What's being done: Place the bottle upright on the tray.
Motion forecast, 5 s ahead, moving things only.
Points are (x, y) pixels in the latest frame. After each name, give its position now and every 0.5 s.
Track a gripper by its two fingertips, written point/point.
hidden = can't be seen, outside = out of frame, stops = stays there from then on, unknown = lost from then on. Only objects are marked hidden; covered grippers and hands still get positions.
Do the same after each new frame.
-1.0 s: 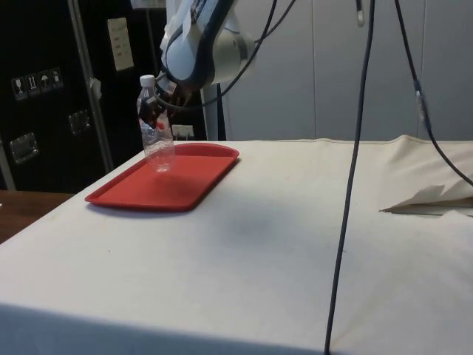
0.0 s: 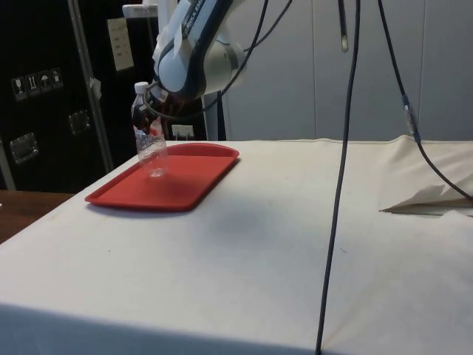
black robot gripper: (143, 132)/(156, 128) (144, 133)/(156, 129) (144, 134)/(157, 130) (142, 134)/(159, 131) (138, 134)/(164, 131) (137, 134)/(166, 132) (142, 133)/(171, 130) (151, 129)/(180, 126) (156, 118)/(186, 117) (158, 104)/(188, 106) (160, 91)/(190, 96)

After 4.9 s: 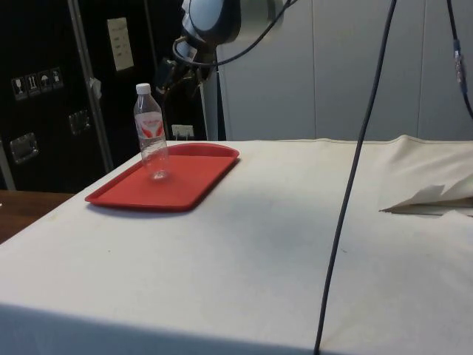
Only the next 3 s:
black robot gripper: (160, 93)/(190, 97) (160, 83)/(189, 90) (157, 74)/(186, 82) (152, 68)/(181, 77) (150, 64)/(179, 73) (151, 60)/(178, 70) (152, 57)/(178, 67)

